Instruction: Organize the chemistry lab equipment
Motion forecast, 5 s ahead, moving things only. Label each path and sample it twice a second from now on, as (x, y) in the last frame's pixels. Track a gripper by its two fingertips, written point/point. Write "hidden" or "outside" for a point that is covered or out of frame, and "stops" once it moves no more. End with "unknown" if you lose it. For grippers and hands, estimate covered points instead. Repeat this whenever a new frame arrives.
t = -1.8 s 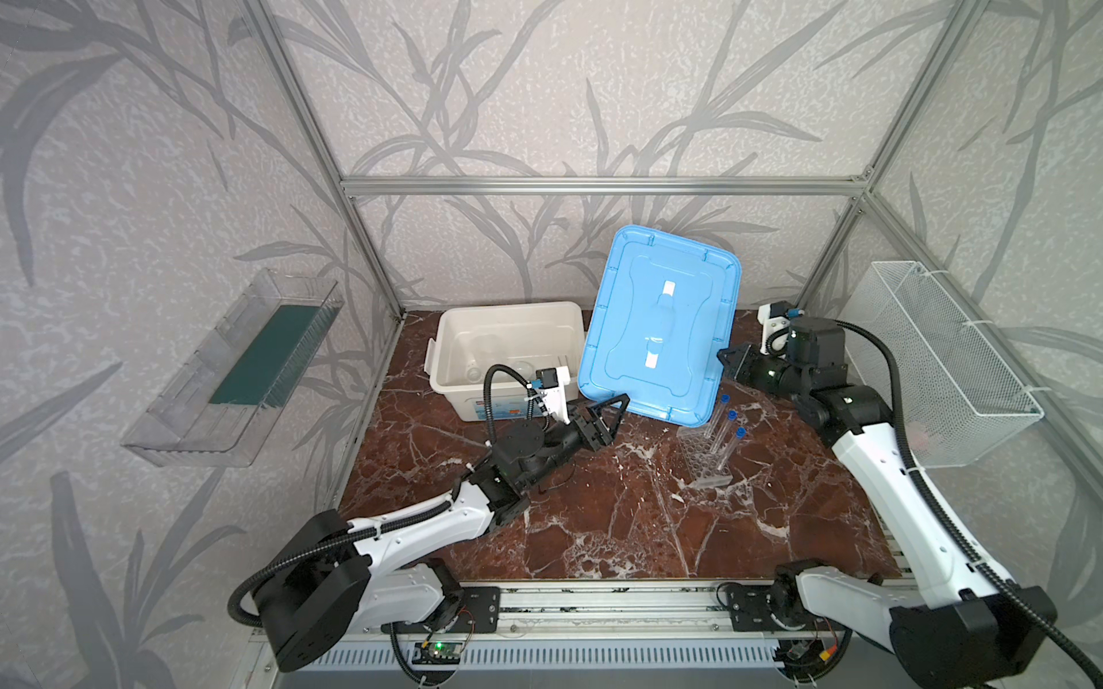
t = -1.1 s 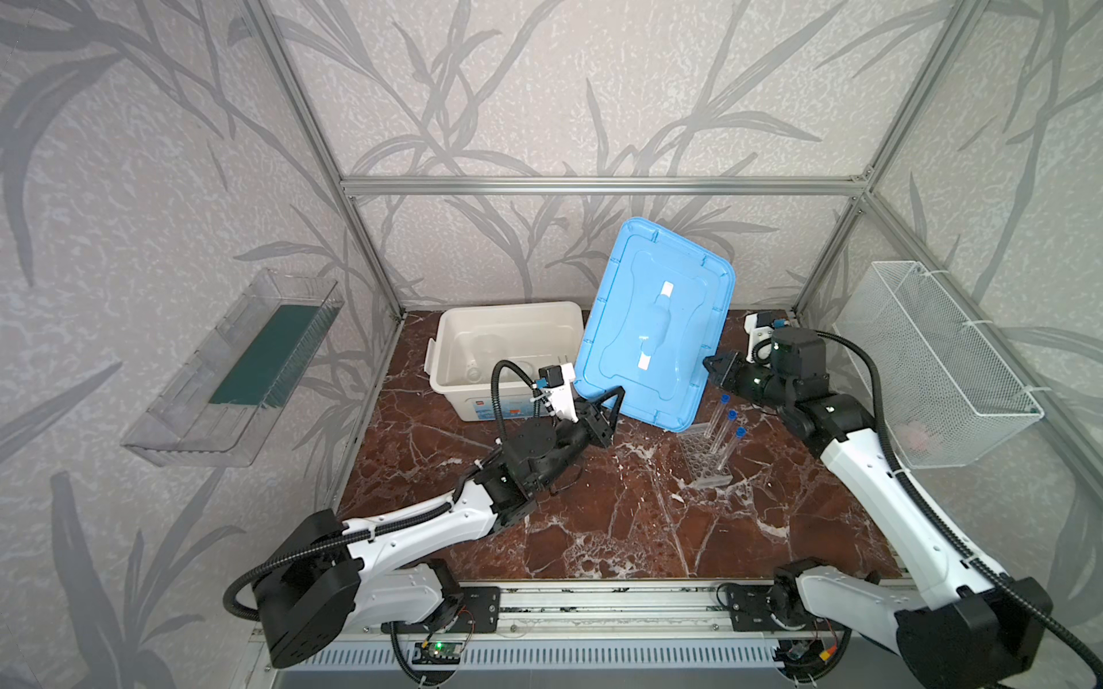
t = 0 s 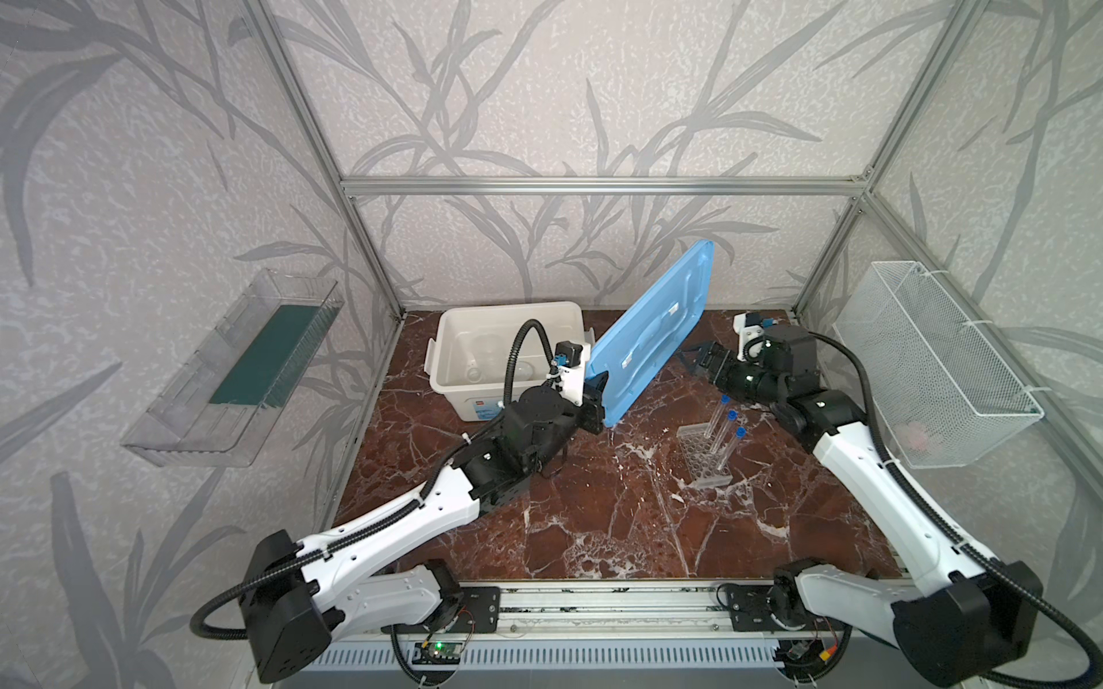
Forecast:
blue plastic lid: (650, 334) (643, 350) (655, 372) (641, 384) (627, 389) (626, 389) (635, 373) (636, 350) (613, 334) (583, 328) (569, 330)
left gripper: (607, 374)/(596, 377) (589, 389)/(582, 379) (596, 413)/(589, 403) (601, 425)/(595, 415) (620, 439)/(612, 429) (624, 465)/(615, 455) (604, 427)/(578, 410) (571, 373)/(556, 362) (547, 351)/(541, 340) (540, 353)/(533, 339) (530, 352)/(521, 337)
right gripper: (686, 353)/(695, 363) (739, 301)/(746, 320) (712, 315)/(724, 334) (698, 329)/(708, 348) (684, 334)/(700, 350) (677, 320)/(689, 336) (695, 308)/(708, 327) (701, 297)/(713, 319) (677, 291)/(686, 314) (643, 291)/(650, 315) (631, 301)/(637, 322)

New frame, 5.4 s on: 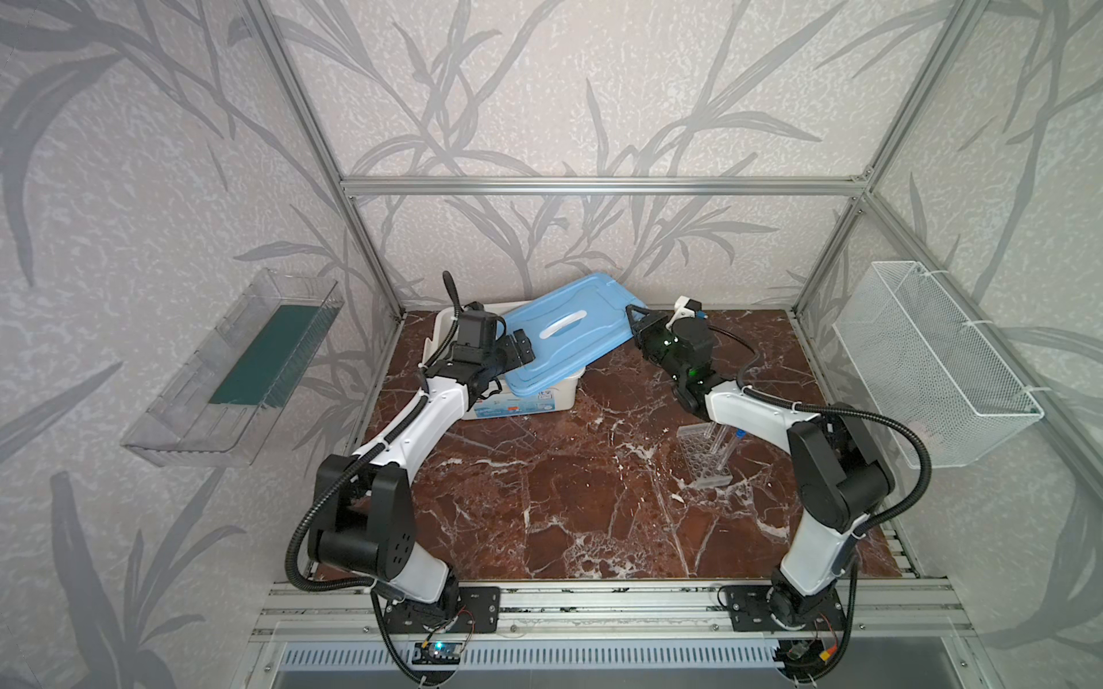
blue plastic lid: (565, 334) (563, 336) (561, 337) (555, 340) (538, 342) (522, 345) (512, 346) (507, 345) (508, 344) (510, 344) (523, 342)
left gripper: (533, 350)/(524, 334) (525, 350)/(517, 333) (517, 350)/(510, 333) (511, 340)/(503, 323) (502, 338)/(493, 320) (491, 332)/(482, 315) (482, 328)/(475, 311) (481, 325)/(474, 309) (484, 328)/(478, 312) (483, 335)/(476, 319) (493, 338)/(483, 320)
right gripper: (627, 307)/(632, 327) (626, 313)/(633, 331) (624, 319)/(634, 335) (618, 341)/(629, 351) (598, 348)/(608, 358) (580, 353)/(591, 363) (567, 356)/(579, 364) (561, 356)/(573, 364) (560, 357)/(572, 365) (562, 359)/(575, 368) (575, 355)/(587, 364)

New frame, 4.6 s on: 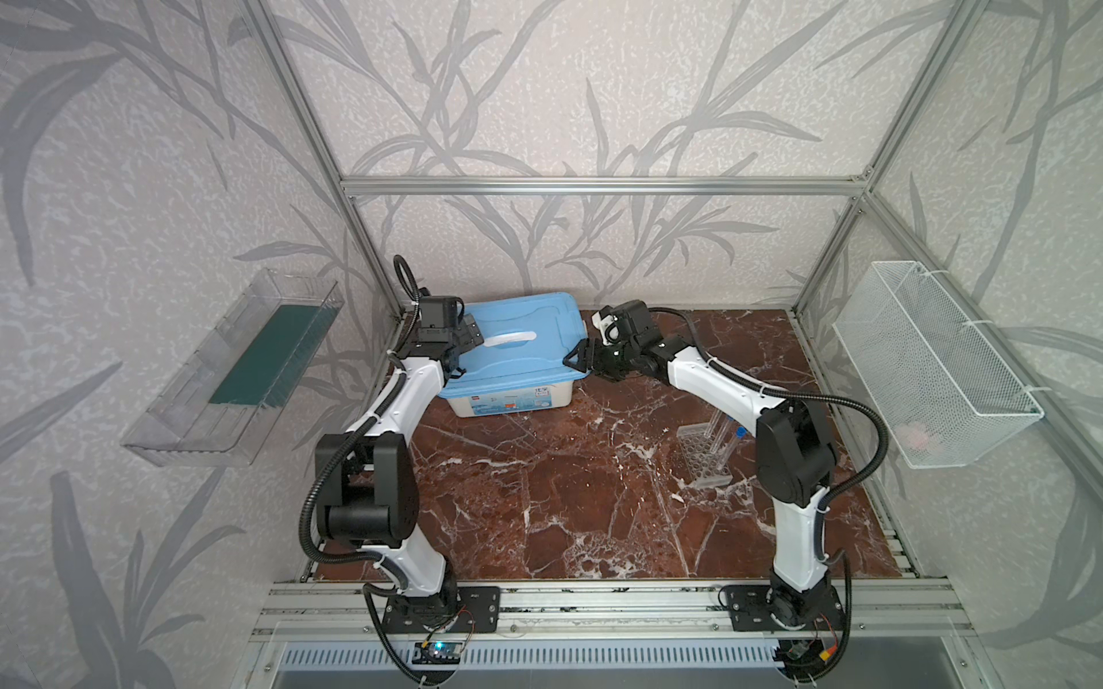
blue plastic lid: (510, 344) (528, 341) (542, 337) (545, 333) (545, 332) (545, 332) (545, 332) (546, 332) (549, 332) stops
white plastic storage bin: (505, 357) (526, 354) (542, 351) (547, 349) (546, 348) (546, 348) (547, 348) (548, 348) (551, 348) stops
left gripper: (483, 338)/(474, 320) (497, 339)/(487, 320) (506, 338)/(496, 319) (504, 331)/(495, 313) (501, 332)/(492, 314) (500, 335)/(491, 316) (499, 337)/(488, 318) (494, 340)/(484, 322) (496, 342)/(487, 323) (505, 346)/(501, 327) (511, 344)/(507, 326)
right gripper: (564, 360)/(576, 369) (579, 353)/(592, 362) (594, 346)/(606, 355) (602, 341)/(615, 348) (607, 338)/(618, 345) (604, 334)/(617, 342) (604, 332)/(615, 341) (605, 332)/(615, 341) (607, 332)/(618, 341) stops

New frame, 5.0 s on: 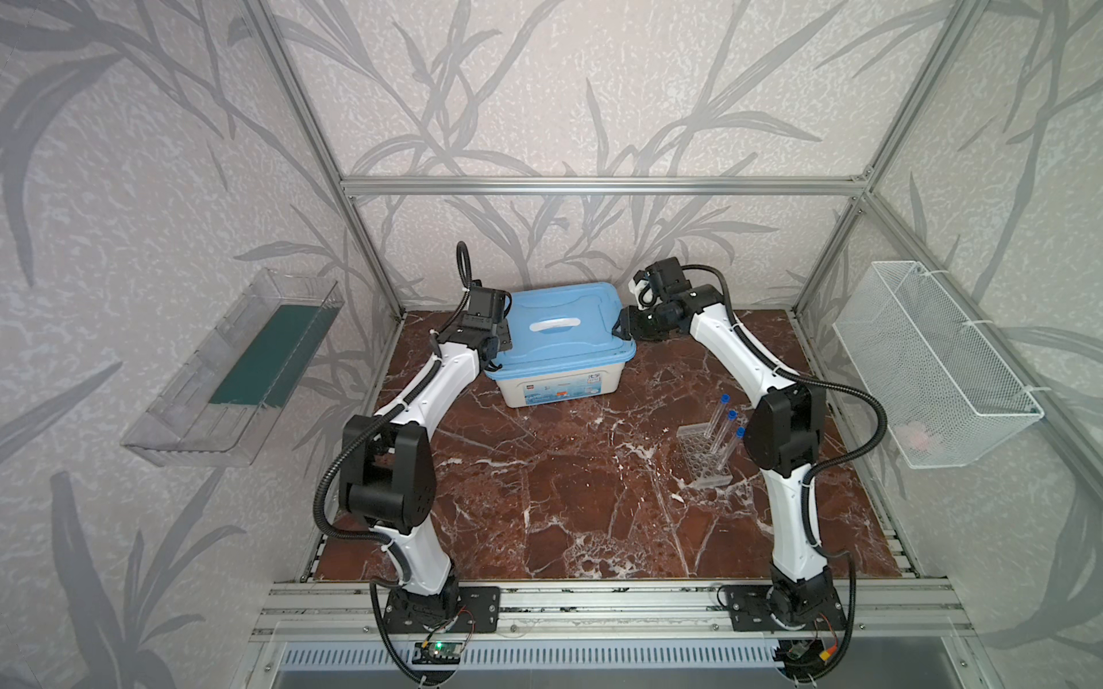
left gripper: (510, 344)/(507, 326) (517, 344)/(514, 327) (517, 344)/(514, 327) (517, 344)/(514, 326) (515, 343)/(511, 324) (513, 341)/(509, 322) (516, 334)/(511, 312) (514, 344)/(507, 313) (494, 400)/(487, 373) (482, 425)/(475, 397) (481, 418)/(474, 394)
right gripper: (612, 331)/(624, 339) (608, 334)/(627, 341) (610, 329)/(629, 336) (614, 330)/(630, 338) (614, 333)/(629, 343) (614, 334)/(627, 344) (609, 331)/(623, 342) (671, 320)/(676, 338) (749, 365)/(748, 382) (756, 396)/(754, 413) (741, 397)/(740, 414)

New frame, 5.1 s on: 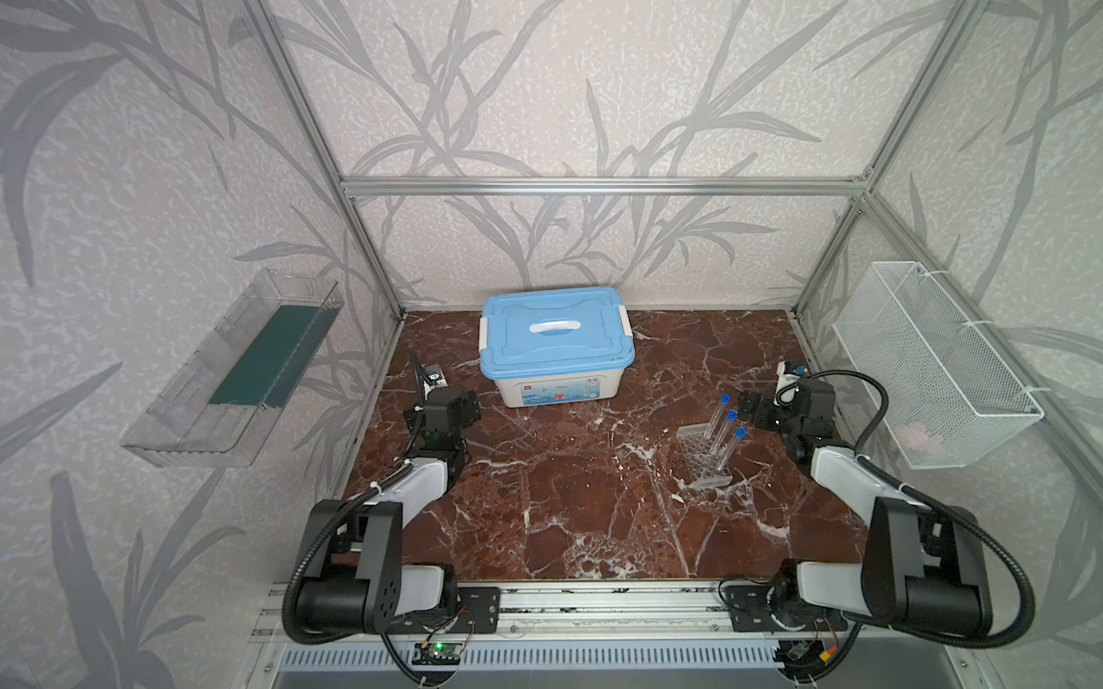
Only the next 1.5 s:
right gripper: (739, 396)/(738, 413) (731, 406)/(731, 423) (721, 410)/(722, 427) (711, 413)/(712, 430)

